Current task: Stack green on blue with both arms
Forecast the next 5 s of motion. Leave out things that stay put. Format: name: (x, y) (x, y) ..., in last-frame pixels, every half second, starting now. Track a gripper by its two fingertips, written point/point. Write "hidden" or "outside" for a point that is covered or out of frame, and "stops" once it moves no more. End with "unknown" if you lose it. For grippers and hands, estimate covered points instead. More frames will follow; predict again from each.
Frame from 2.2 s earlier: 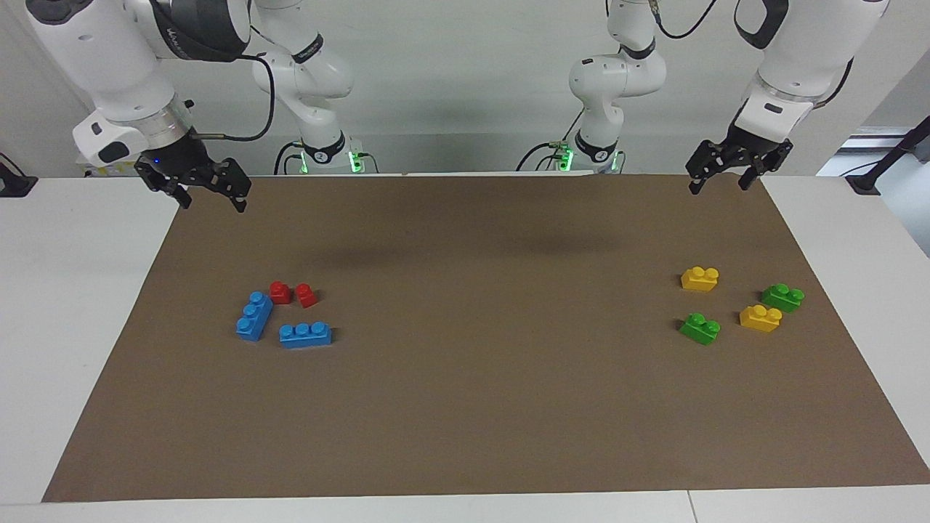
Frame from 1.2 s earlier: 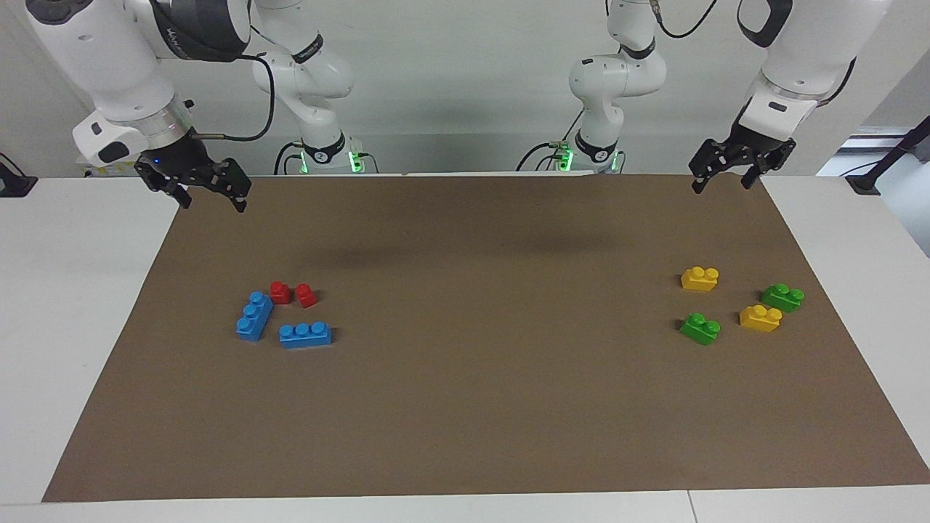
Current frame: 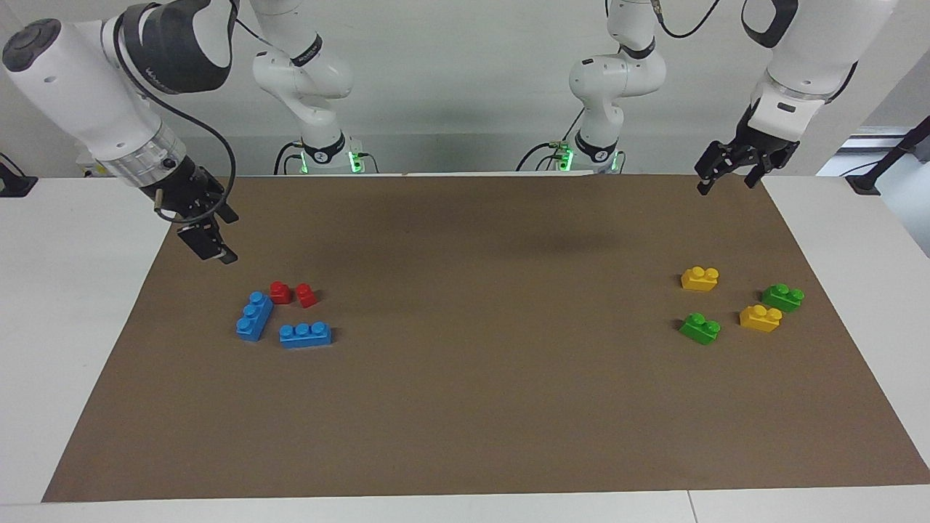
robot's left gripper: (706, 190)/(750, 183) (711, 192)/(750, 181) (708, 196)/(742, 180) (706, 211)/(730, 189) (704, 248)/(722, 222) (703, 277)/(717, 249) (707, 299)/(718, 270) (713, 320)/(720, 289) (713, 340)/(718, 308) (707, 344)/(714, 313) (707, 346)/(714, 315)
robot's right gripper: (233, 222)/(232, 259) (242, 259)/(234, 300) (249, 280)/(242, 322) (259, 298)/(254, 339) (274, 309)/(268, 349) (281, 310)/(274, 350) (283, 313)/(277, 352) (291, 317)/(285, 354) (293, 319)/(288, 356) (294, 322)/(290, 355) (294, 327)/(291, 350)

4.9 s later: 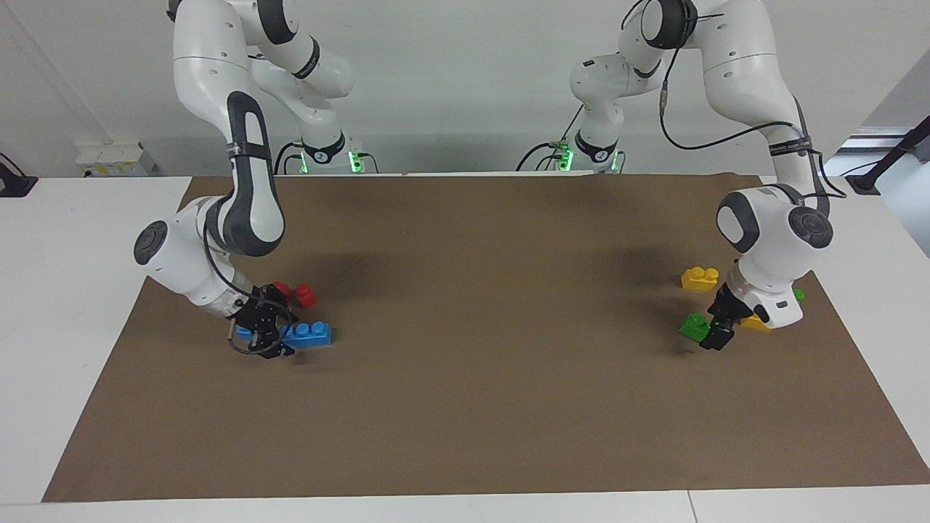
long blue brick: (305, 336) (307, 335) (309, 333) (356, 316) (428, 296) (450, 292) (465, 289) (478, 288) stops
green brick: (699, 328) (699, 328) (699, 328) (701, 323) (704, 310) (661, 295) (610, 279) (561, 265) (519, 259) (497, 270) (488, 275)
robot's left gripper: (708, 346)/(714, 314) (706, 346)/(713, 316) (706, 339)/(710, 328) (706, 340)/(710, 329) (714, 325)/(716, 314) (690, 303)/(690, 290) (616, 287)/(614, 273) (551, 274)/(549, 262) (517, 268)/(514, 257) (508, 278)/(504, 267) (498, 285)/(495, 274)
robot's right gripper: (294, 325)/(290, 352) (296, 332)/(294, 345) (300, 328)/(299, 342) (347, 311)/(346, 325) (414, 290)/(415, 304) (454, 286)/(454, 298) (469, 282)/(469, 294) stops

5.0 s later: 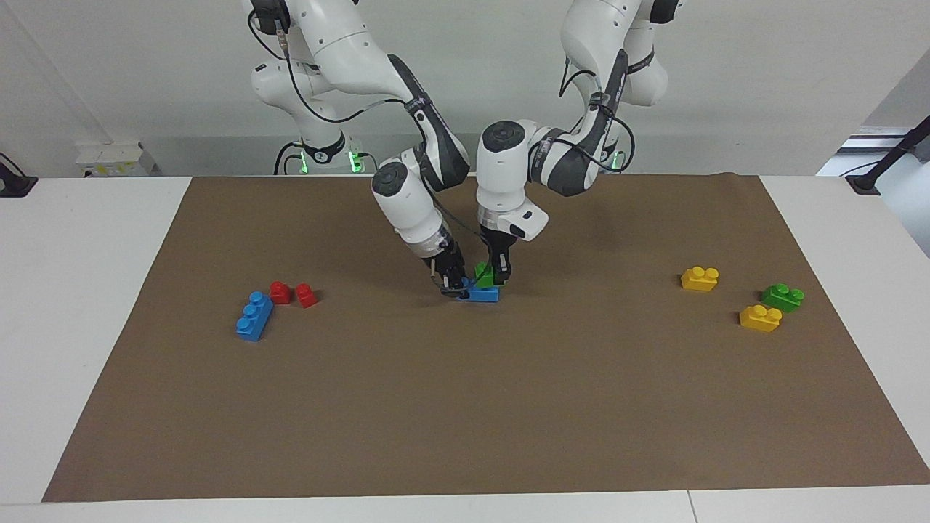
robot's left gripper: (498, 285)/(495, 274) (494, 285)/(492, 274) (494, 286)/(491, 275) (494, 290)/(491, 280) (497, 298)/(492, 272) (519, 289)/(511, 260) (535, 283)/(528, 252) (563, 269)/(559, 236) (627, 248)/(628, 215) (689, 227)/(702, 196) (712, 215)/(743, 197)
robot's right gripper: (468, 287)/(467, 298) (468, 287)/(467, 298) (468, 287)/(467, 298) (468, 287)/(467, 298) (464, 283)/(461, 303) (457, 282)/(452, 311) (410, 285)/(412, 317) (324, 274)/(345, 297) (250, 253)/(291, 265) (217, 207)/(268, 208) (206, 195)/(256, 196)

